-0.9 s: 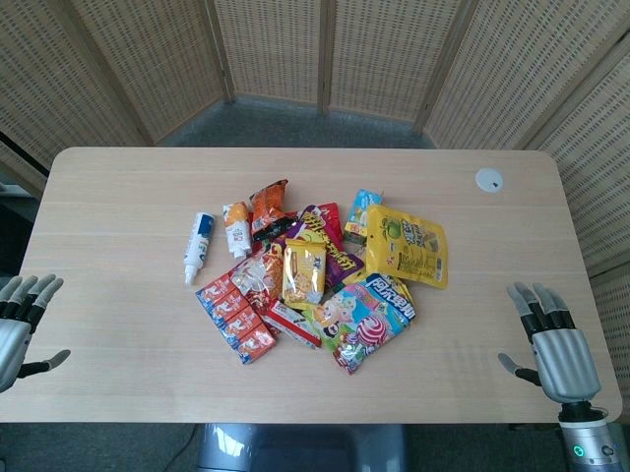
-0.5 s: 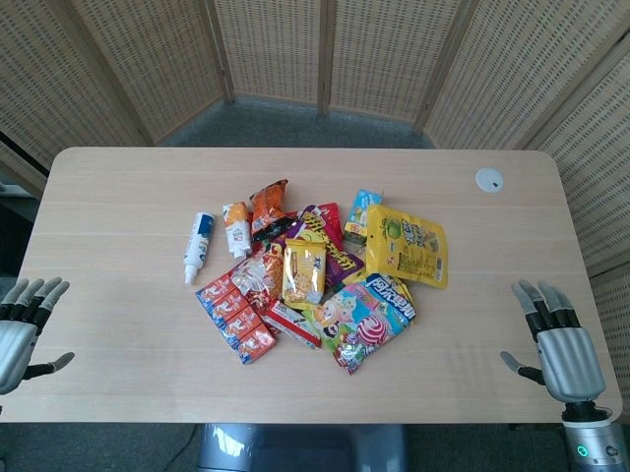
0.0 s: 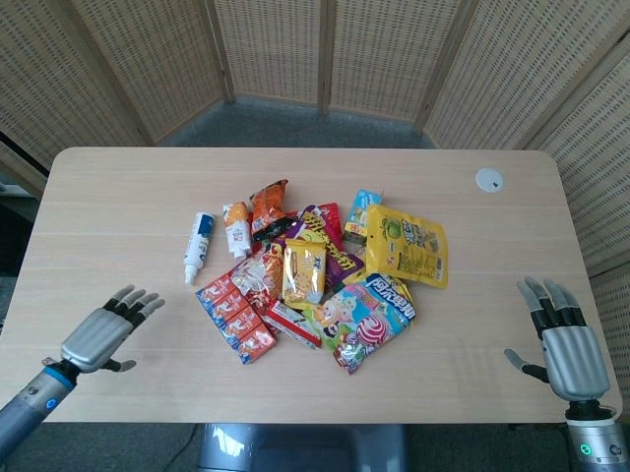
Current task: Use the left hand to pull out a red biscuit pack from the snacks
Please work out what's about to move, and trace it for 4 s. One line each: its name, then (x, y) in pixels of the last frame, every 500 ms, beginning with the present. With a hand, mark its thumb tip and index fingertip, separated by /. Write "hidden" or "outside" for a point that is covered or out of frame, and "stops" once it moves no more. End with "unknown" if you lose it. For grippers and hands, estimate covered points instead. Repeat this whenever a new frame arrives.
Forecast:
red biscuit multipack: (236, 318) (236, 318) (236, 318) (229, 320) (213, 321) (210, 322) (210, 322) (211, 314) (215, 311)
white and blue bottle: (198, 247) (198, 247) (198, 247) (198, 247) (190, 245) (181, 243) (174, 242) stops
slim red and white snack pack: (293, 324) (294, 325) (298, 325) (294, 330) (292, 333) (289, 343) stops
left robot hand: (135, 363)/(163, 301) (196, 370)/(238, 321) (222, 363)/(267, 318) (212, 373)/(260, 328) (165, 374)/(214, 327) (178, 356)/(229, 313) (199, 351)/(246, 314) (208, 343)/(247, 311) (208, 340)/(245, 308)
right robot hand: (505, 350)/(518, 282) (508, 350)/(521, 281) (510, 348)/(525, 280) (512, 348)/(528, 279) (514, 347)/(532, 278) stops

